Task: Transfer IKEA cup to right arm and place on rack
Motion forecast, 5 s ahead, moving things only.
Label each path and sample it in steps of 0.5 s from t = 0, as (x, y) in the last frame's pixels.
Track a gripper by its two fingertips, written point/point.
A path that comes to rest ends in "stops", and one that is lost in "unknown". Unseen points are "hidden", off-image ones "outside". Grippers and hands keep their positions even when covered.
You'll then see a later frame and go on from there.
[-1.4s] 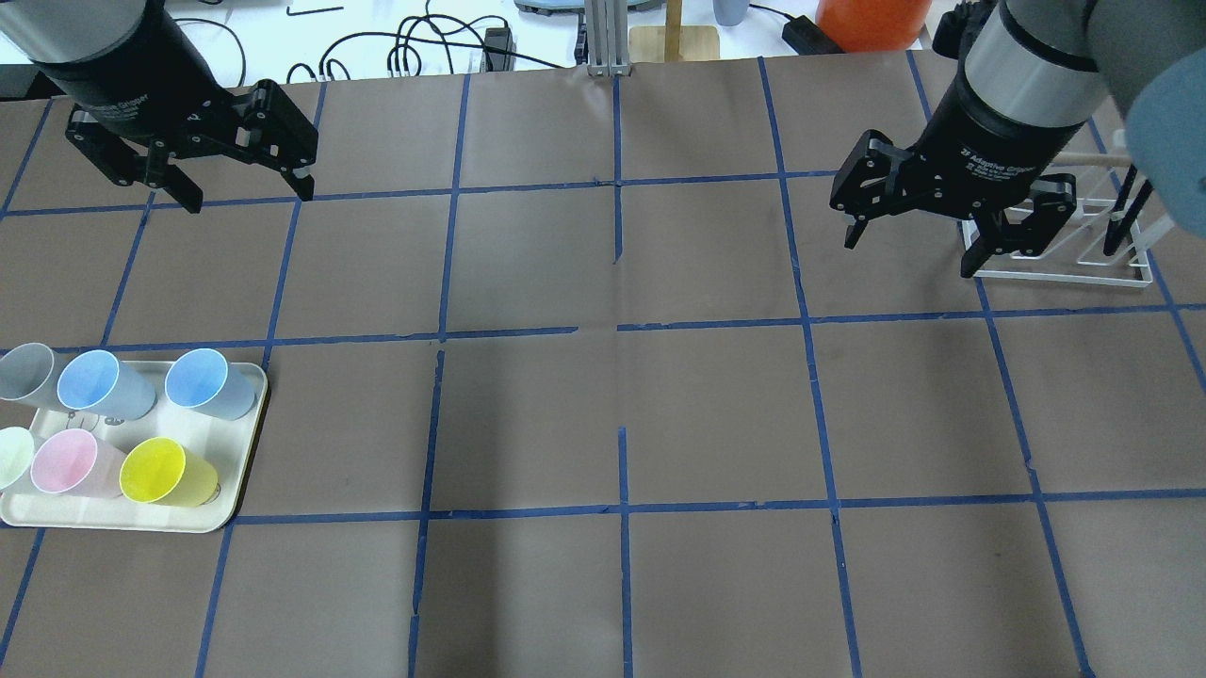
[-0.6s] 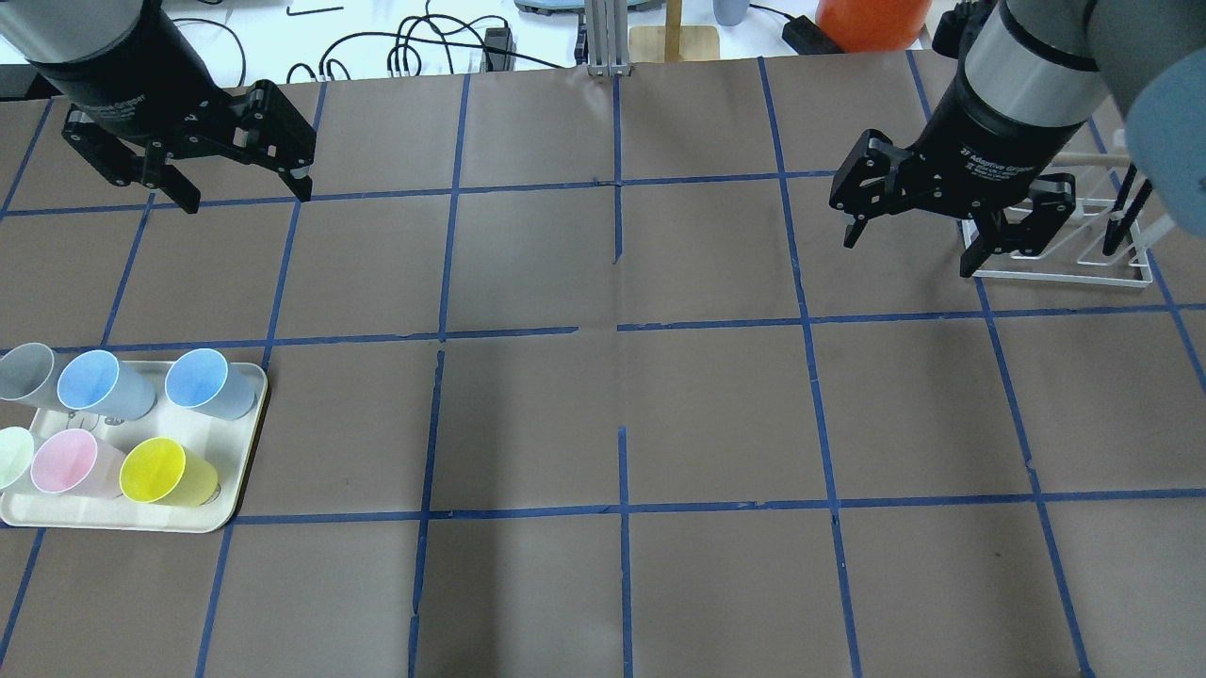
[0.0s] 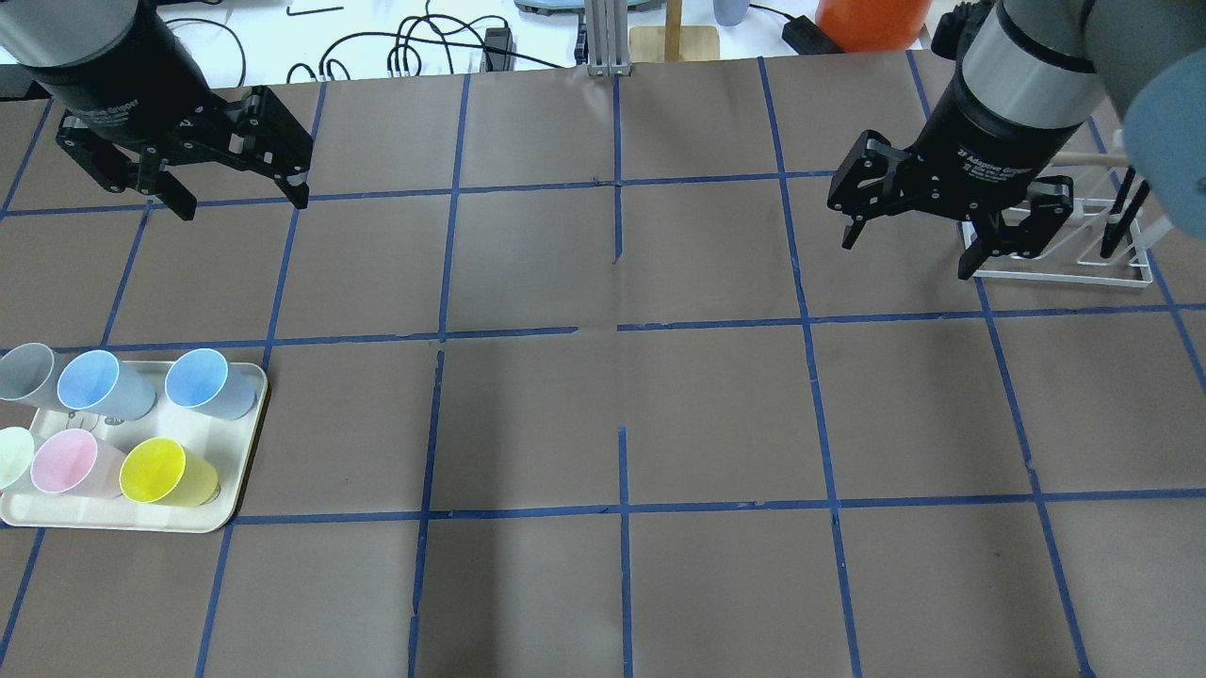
light blue cup: (209, 384) (209, 384) (209, 384) (209, 384) (209, 384) (209, 384) (209, 384) (215, 376) (199, 351) (232, 252) (321, 122)
robot's left gripper: (196, 210)/(300, 199) (159, 211)/(250, 204) (93, 258)/(168, 258) (81, 323)/(147, 328) (118, 341)/(180, 346) (148, 360)/(208, 363) (157, 364)/(215, 367) (185, 371)/(204, 372) (180, 352)/(181, 352) (190, 264)/(191, 264) (308, 134)/(309, 133)
robot's right gripper: (851, 243)/(955, 271) (853, 244)/(957, 272) (856, 241)/(962, 270) (855, 243)/(962, 270) (853, 242)/(959, 270) (853, 242)/(958, 270) (852, 242)/(958, 270) (853, 242)/(959, 270) (835, 236)/(937, 269) (727, 185)/(808, 254) (638, 78)/(682, 198)

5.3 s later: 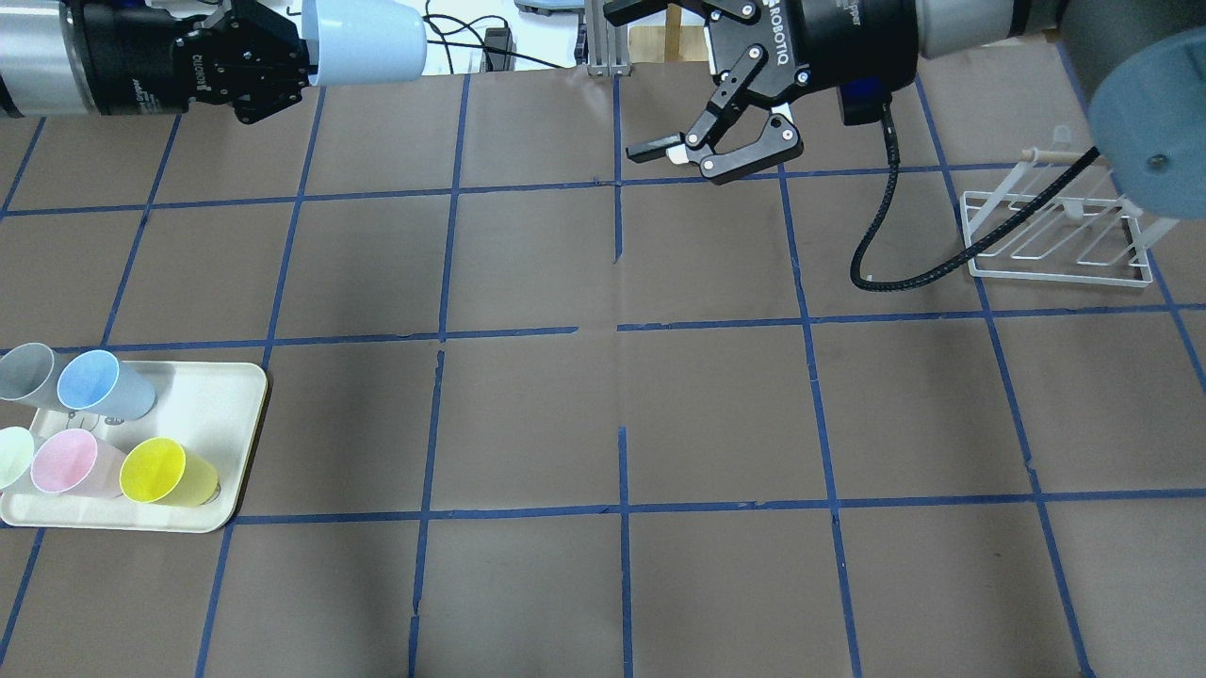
light blue cup: (364, 38) (438, 41) (462, 57) (477, 72) (478, 75) (478, 78) (479, 79) (479, 79) (479, 79) (483, 83) (491, 87)
robot's left gripper: (357, 65)/(357, 63) (443, 68)/(442, 66) (481, 98)/(480, 96) (486, 108)/(486, 106) (487, 112)/(487, 110) (487, 112)/(487, 110) (487, 112)/(487, 110) (487, 112)/(487, 110) (487, 112)/(487, 110) (488, 116)/(486, 105) (478, 150)/(459, 70)
robot's right gripper: (609, 27)/(630, 153) outside/(590, 94) outside/(583, 81) outside/(571, 92) (540, 6)/(545, 114) (559, 1)/(562, 104) (575, 3)/(577, 105) (565, 6)/(567, 112) (529, 22)/(532, 131) (502, 39)/(507, 145) (485, 36)/(486, 116)

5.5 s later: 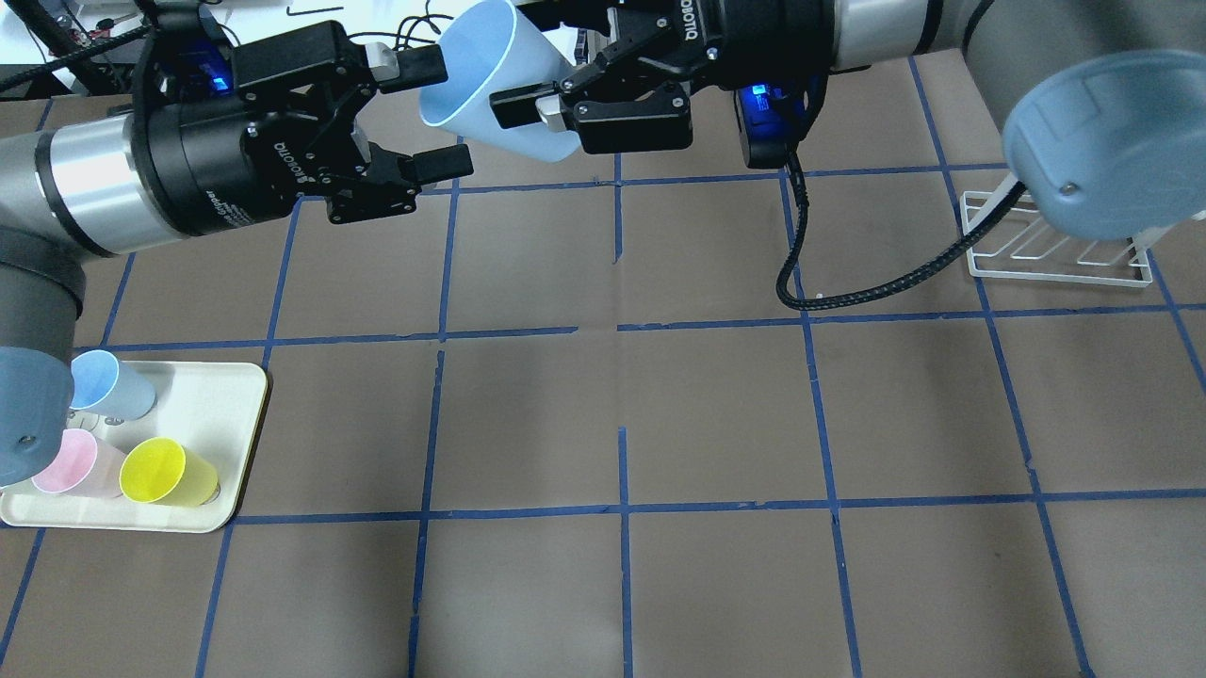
light blue cup: (497, 81) (571, 119) (645, 156) (726, 190) (852, 178) (968, 134) (1028, 103) (1064, 79) (1073, 79) (1071, 89) (1067, 98)
robot's left gripper: (476, 154)/(455, 67) (474, 148)/(449, 56) (446, 180)/(455, 100) (378, 212)/(428, 159) (360, 203)/(433, 175) (324, 239)/(416, 235) (267, 209)/(367, 211) (254, 177)/(351, 171) stops
robot's right gripper: (497, 32)/(498, 109) (551, 90)/(555, 162) (602, 126)/(614, 198) (690, 171)/(728, 234) (812, 174)/(871, 210) (945, 136)/(1012, 149) (993, 103)/(1059, 110) (1034, 74)/(1097, 82) (1051, 81)/(1111, 91) (1046, 91)/(1103, 101) (1039, 99)/(1094, 110)

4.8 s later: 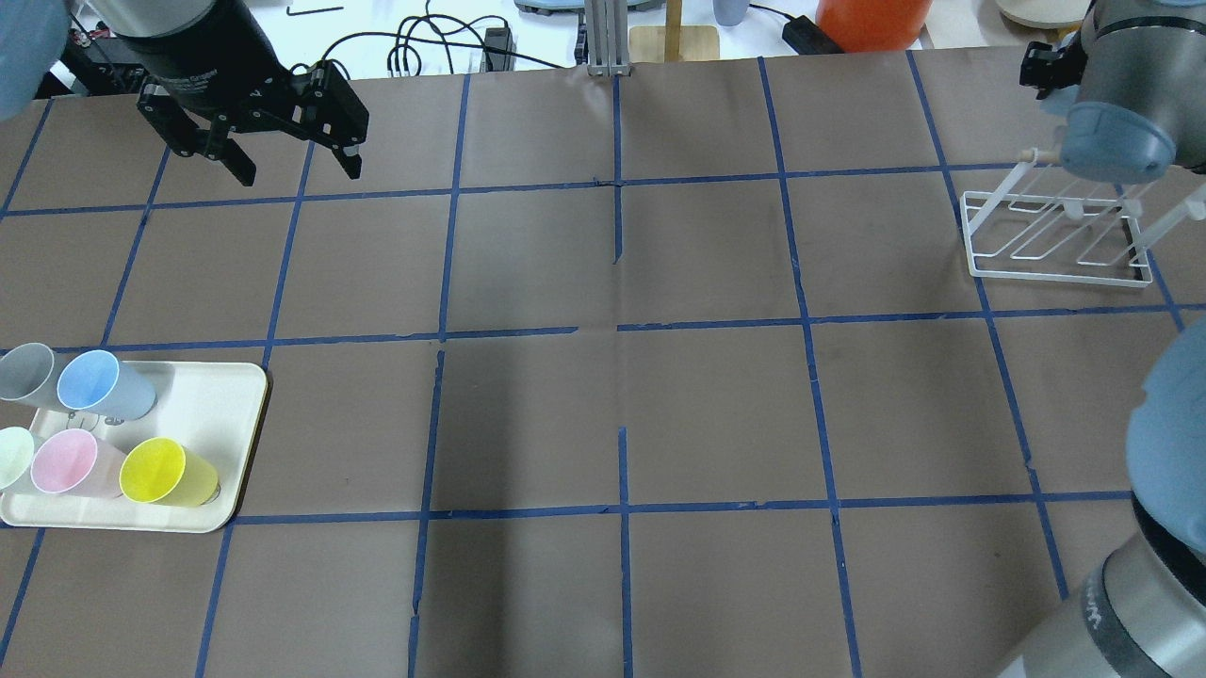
light blue cup: (1070, 94) (1064, 103) (1059, 114) (1052, 127) (1047, 139) (1046, 141) (1051, 132) (1058, 119) (1064, 109) (1076, 90) hidden
robot's right gripper: (1044, 94)/(1100, 104) (1036, 104)/(1090, 114) (1030, 113)/(1083, 123) (1024, 122)/(1076, 132) (1020, 128)/(1071, 139) (1018, 130)/(1069, 142) (1023, 121)/(1075, 131) (1032, 105)/(1085, 116) (1038, 93)/(1092, 102) (1058, 59)/(1117, 63) (1076, 15)/(1140, 12)

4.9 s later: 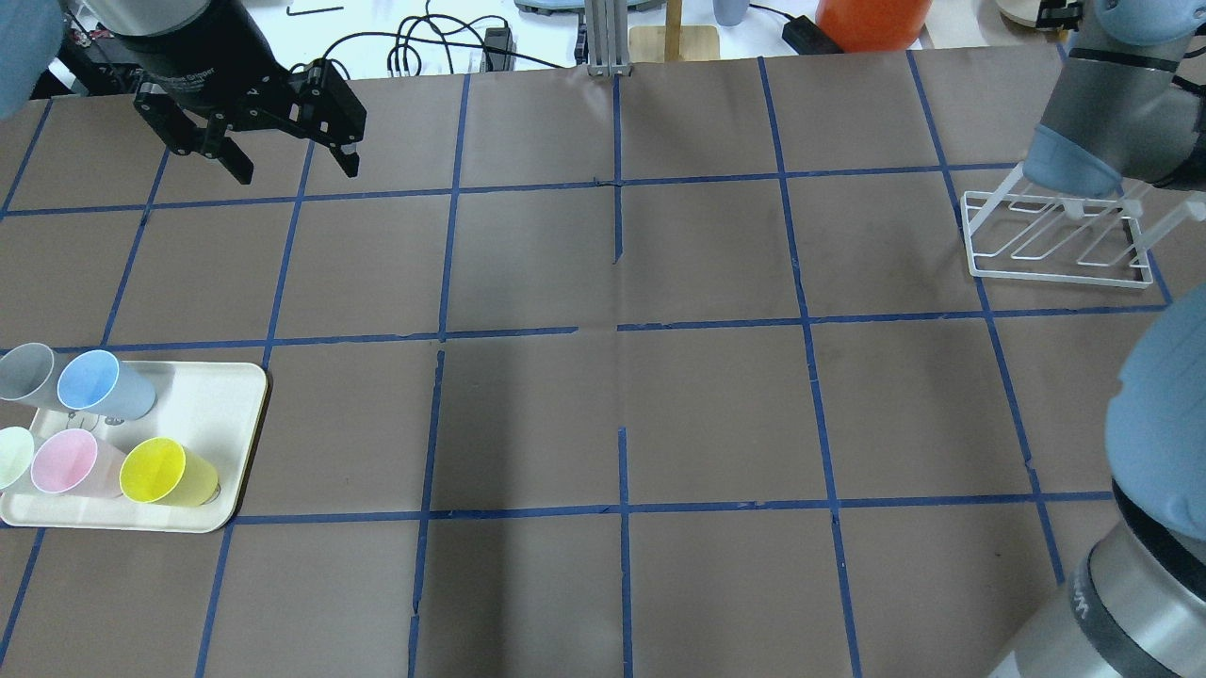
light blue cup: hidden hidden (1103, 58) (1111, 95) (1102, 110) (1094, 122) (1094, 125) (1097, 132) (1088, 138) (1087, 138) (1064, 207)
robot's right gripper: (1073, 23)/(1136, 21) (1068, 24)/(1136, 19) (1050, 90)/(1117, 86) (1059, 129)/(1128, 128) (1057, 136)/(1124, 136) (1049, 150)/(1112, 153) (1049, 153)/(1114, 157) (1052, 158)/(1116, 162) (1046, 166)/(1108, 171) (1043, 168)/(1105, 172) (1034, 164)/(1117, 172)

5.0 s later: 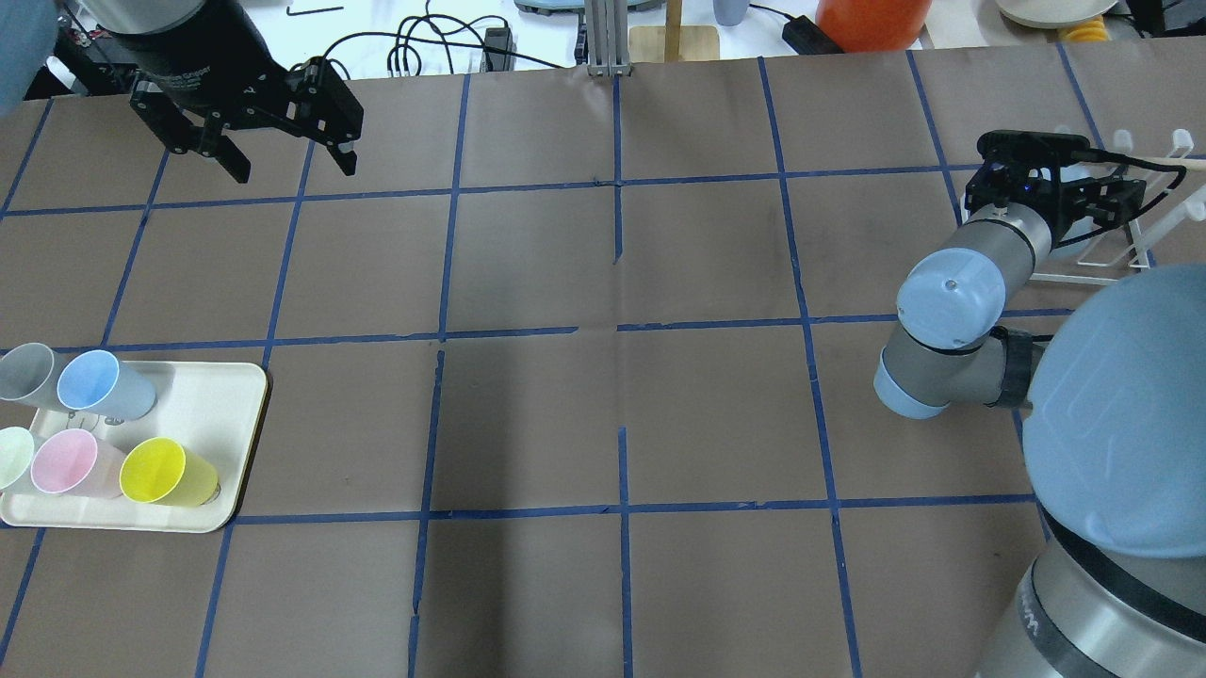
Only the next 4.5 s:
robot's left gripper: (250, 174)/(347, 166) (250, 174)/(347, 166) (249, 173)/(347, 167) (248, 172)/(345, 166) (248, 172)/(346, 167) (242, 171)/(340, 165) (236, 170)/(334, 163) (235, 168)/(333, 161) (231, 161)/(330, 155) (222, 159)/(322, 155)
robot's right gripper: (1031, 164)/(1119, 172) (1032, 162)/(1122, 170) (1046, 128)/(1145, 129) (1080, 102)/(1202, 94) (1038, 150)/(1154, 136) (967, 183)/(1072, 178) (909, 234)/(1007, 238) (844, 273)/(943, 273) (852, 273)/(955, 279) (886, 267)/(993, 276)

